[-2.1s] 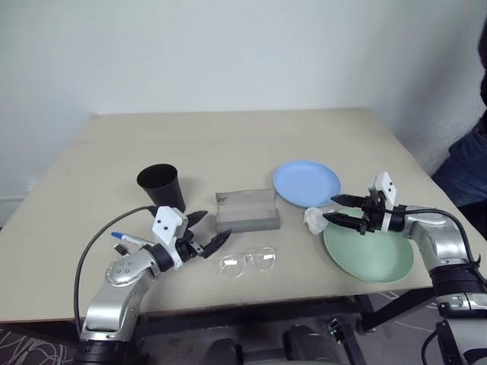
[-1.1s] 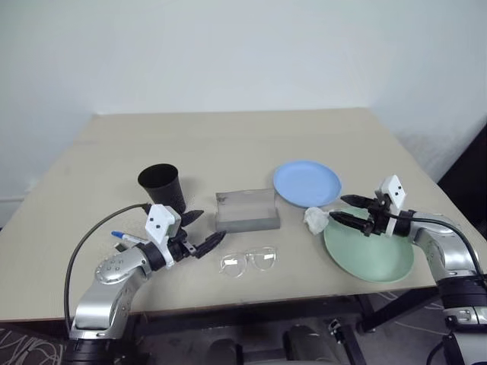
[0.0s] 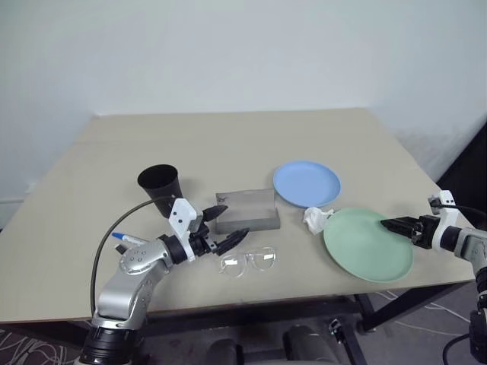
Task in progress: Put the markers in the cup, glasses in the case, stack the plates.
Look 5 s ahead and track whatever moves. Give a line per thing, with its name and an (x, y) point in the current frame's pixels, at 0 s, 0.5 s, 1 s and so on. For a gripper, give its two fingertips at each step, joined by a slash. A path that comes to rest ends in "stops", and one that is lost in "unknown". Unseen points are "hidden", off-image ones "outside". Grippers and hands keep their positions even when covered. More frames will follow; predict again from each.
green plate: (368, 246) (368, 245) (366, 238) (353, 213) (327, 196) (301, 180) stops
crumpled white tissue: (317, 220) (317, 220) (317, 220) (317, 220) (314, 220) (311, 220) (311, 219) (311, 219) (311, 217) (312, 199) (313, 184)
blue-capped marker: (136, 241) (136, 241) (136, 241) (135, 242) (130, 245) stops
black-capped marker: (132, 259) (132, 259) (132, 259) (131, 259) (127, 263) stops
left gripper: (228, 206)/(250, 228) (230, 207)/(252, 229) (233, 209)/(254, 232) (233, 210)/(254, 233) (233, 209)/(254, 232) (234, 208)/(254, 231) (234, 207)/(254, 231) (234, 207)/(255, 230) stops
right gripper: (383, 224)/(380, 221) (386, 231)/(383, 227) (386, 224)/(383, 221) (376, 199)/(372, 195) (355, 183)/(351, 177) (335, 167)/(330, 160) (327, 180)/(322, 178) (319, 197)/(313, 203) (311, 215)/(307, 221) (313, 189)/(303, 198) (312, 171)/(299, 183)

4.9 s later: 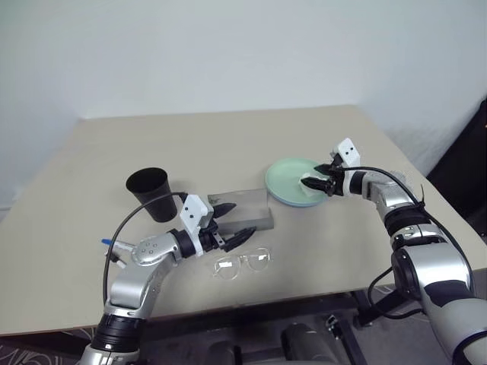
clear eyeglasses: (243, 263) (243, 263) (243, 263) (243, 263) (244, 263) (250, 260) (250, 221) (251, 204) (251, 209) stops
left gripper: (237, 205)/(256, 227) (244, 219)/(252, 245) (250, 233)/(247, 263) (251, 249)/(249, 266) (250, 253)/(248, 262) (250, 253)/(250, 257) (253, 215)/(251, 219) (255, 197)/(253, 201) (252, 202)/(252, 208) (251, 190)/(255, 205) (253, 180)/(258, 195)
right gripper: (314, 168)/(300, 180) (308, 182)/(298, 196) (302, 195)/(296, 212) (302, 197)/(296, 214) (302, 195)/(296, 212) (302, 194)/(296, 211) (304, 190)/(297, 205) (303, 189)/(295, 205) (302, 192)/(293, 207) stops

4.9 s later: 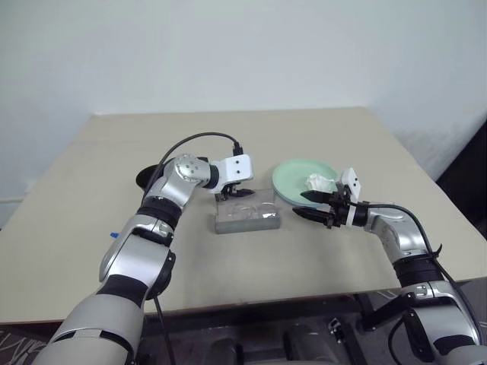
left gripper: (250, 178)/(255, 192) (264, 189)/(270, 203) (270, 202)/(274, 214) (267, 176)/(272, 191) (243, 174)/(242, 179) (242, 194)/(241, 198) (231, 214)/(229, 218) (185, 232)/(183, 236) (150, 238)/(146, 248) (150, 237)/(145, 251) (153, 241)/(147, 253)
right gripper: (300, 194)/(292, 209) (297, 197)/(289, 212) (296, 197)/(288, 212) (296, 197)/(287, 211) (295, 184)/(286, 200) (296, 182)/(287, 198) (294, 188)/(286, 205) (292, 197)/(284, 215) stops

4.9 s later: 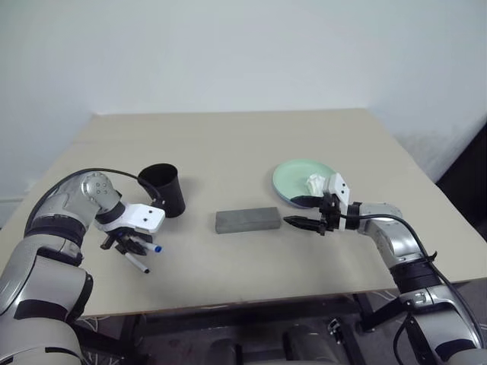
blue-capped marker: (137, 241) (142, 239) (172, 219) (188, 170) (169, 142) (168, 156) (166, 170) (168, 188) stops
left gripper: (152, 242)/(146, 255) (156, 239)/(152, 247) (184, 215)/(183, 222) (194, 157)/(199, 166) (168, 124)/(178, 130) (168, 133)/(178, 140) (167, 143)/(177, 150) (164, 141)/(180, 153) (160, 175)/(167, 203) (157, 211)/(148, 247) (157, 245)/(130, 278)

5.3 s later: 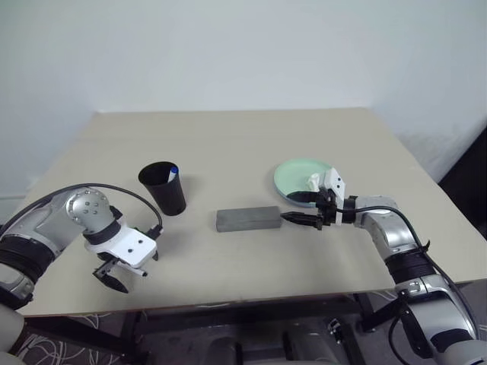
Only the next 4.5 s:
black-capped marker: (126, 265) (124, 266) (133, 264) (157, 242) (190, 163) (158, 133) (153, 147) hidden hidden (154, 193)
left gripper: (157, 260)/(129, 293) (141, 264)/(127, 280) (142, 264)/(138, 270) (165, 239)/(163, 245) (191, 154)/(196, 161) (153, 123)/(162, 127) (148, 138)/(157, 141) (150, 143)/(166, 150) (153, 138)/(170, 147) (189, 170)/(204, 182)
right gripper: (286, 195)/(280, 215) (286, 196)/(280, 215) (286, 196)/(280, 215) (286, 196)/(280, 215) (286, 196)/(280, 215) (286, 196)/(280, 215) (284, 193)/(278, 212) (285, 191)/(279, 210) (286, 189)/(281, 209) (296, 188)/(289, 206)

